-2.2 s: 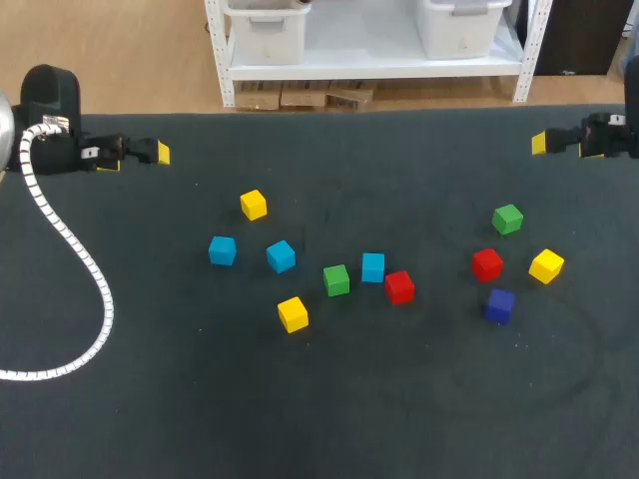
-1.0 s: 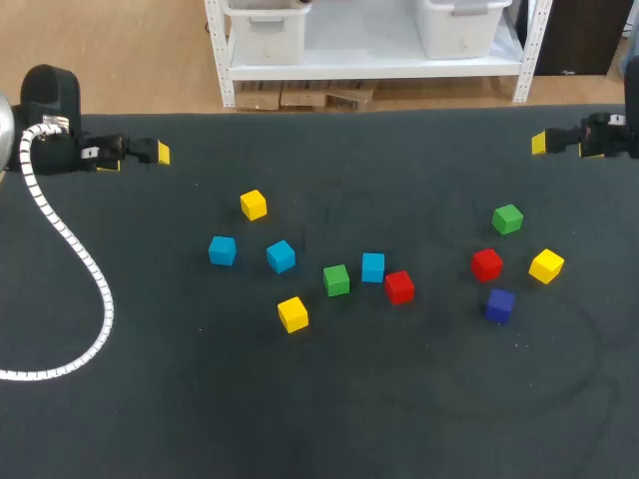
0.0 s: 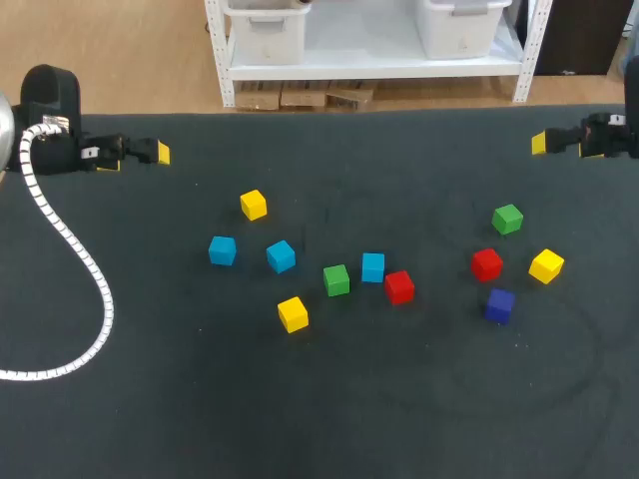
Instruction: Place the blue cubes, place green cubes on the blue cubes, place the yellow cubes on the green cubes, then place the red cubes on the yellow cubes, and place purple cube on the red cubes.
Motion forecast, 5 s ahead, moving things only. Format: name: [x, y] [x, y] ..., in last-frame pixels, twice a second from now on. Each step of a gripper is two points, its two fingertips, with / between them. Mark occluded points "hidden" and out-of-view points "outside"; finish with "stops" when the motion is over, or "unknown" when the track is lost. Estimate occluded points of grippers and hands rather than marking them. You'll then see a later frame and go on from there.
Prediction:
light blue cube: [372, 267] [372, 267] [372, 267] [372, 267] [372, 267] [372, 267] [372, 267] [372, 260] [376, 238] [380, 214] [382, 214]
robot's right gripper: [538, 149]/[582, 153] [527, 153]/[571, 145] [476, 203]/[509, 167] [435, 253]/[445, 200] [397, 287]/[389, 233] [373, 291]/[369, 240] [374, 278]/[374, 238] [380, 267]/[380, 250] [377, 241]/[377, 224] [385, 219]/[387, 203] [387, 217]/[385, 201]

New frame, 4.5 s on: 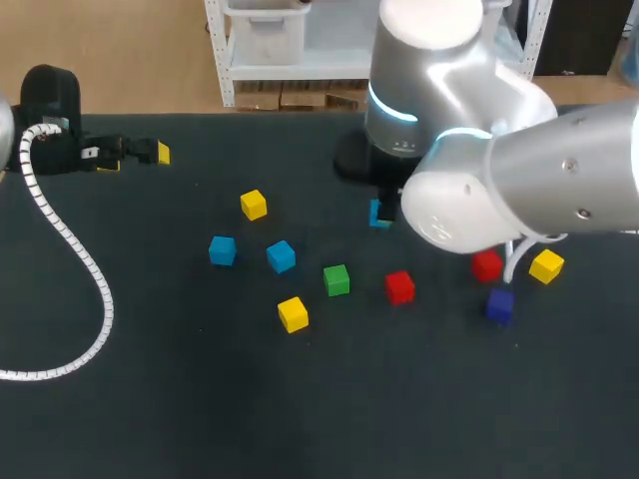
robot's right gripper: [385, 219]/[387, 203] [387, 217]/[385, 201] [390, 221]/[389, 203] [385, 215]/[388, 171] [378, 199]/[389, 154] [426, 137]/[452, 104] [470, 105]/[504, 79] [499, 103]/[534, 83] [517, 112]/[554, 97] [529, 117]/[565, 103] [528, 122]/[564, 109]

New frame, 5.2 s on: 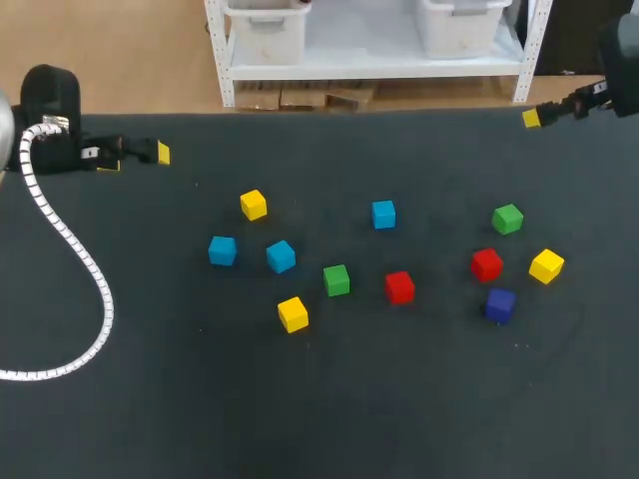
light blue cube: [223, 250] [223, 250] [223, 250] [223, 250] [223, 250] [223, 250] [223, 250] [220, 250] [218, 249] [227, 225] [253, 187]
robot's left gripper: [116, 164]/[163, 158] [116, 164]/[163, 158] [145, 154]/[192, 158] [179, 213]/[231, 210] [194, 236]/[248, 232] [193, 247]/[250, 247] [193, 258]/[240, 260] [188, 250]/[240, 255] [208, 249]/[226, 251] [221, 220]/[238, 226] [251, 181]/[262, 191]

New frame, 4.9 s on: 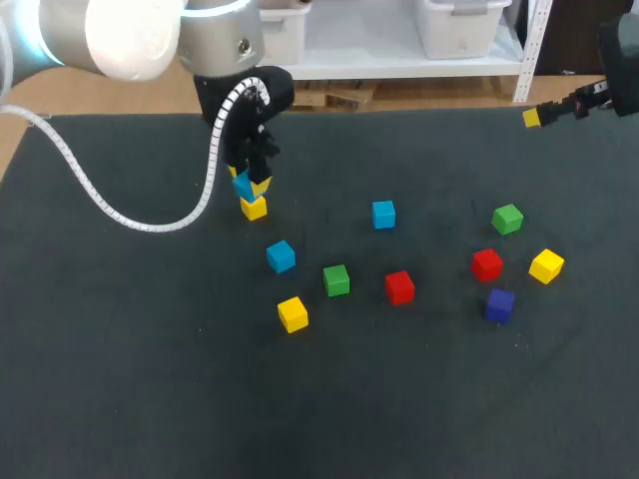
light blue cube: [247, 186] [281, 191] [315, 196] [344, 201] [349, 206] [355, 211] [359, 214] stops
robot's left gripper: [244, 182]/[256, 191] [286, 176]/[291, 188] [333, 185]/[333, 197] [351, 197]/[351, 208] [358, 208]/[358, 219] [362, 209]/[362, 220] [363, 208]/[363, 219] [364, 209]/[365, 224] [358, 198]/[362, 232] [356, 203]/[361, 225] [356, 203]/[360, 223]

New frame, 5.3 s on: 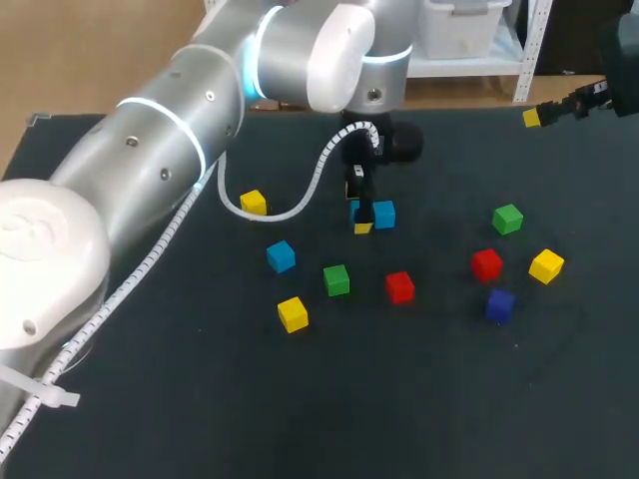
light blue cube: [281, 256] [281, 256] [281, 256] [281, 256] [281, 256] [281, 256] [281, 256] [283, 247] [291, 227] [310, 206] [325, 203]
robot's left gripper: [354, 198]/[361, 229] [328, 191]/[338, 221] [311, 193]/[329, 218] [285, 214]/[312, 239] [268, 230]/[300, 261] [266, 237]/[298, 267] [266, 240]/[295, 268] [271, 248]/[283, 259] [285, 217]/[291, 231] [318, 197]/[318, 211] [325, 196]/[324, 209]

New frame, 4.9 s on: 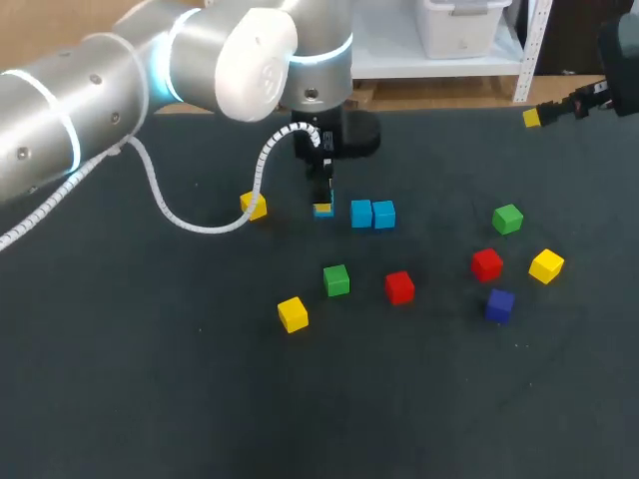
light blue cube: [323, 203] [332, 207] [337, 210] [339, 213] stops
robot's left gripper: [325, 195]/[324, 208] [334, 199]/[333, 212] [340, 202]/[339, 214] [341, 207]/[340, 218] [341, 209]/[340, 221] [341, 210]/[340, 221] [341, 212]/[340, 223] [341, 210]/[341, 221] [336, 196]/[337, 228] [334, 201]/[335, 224] [334, 203]/[335, 220]

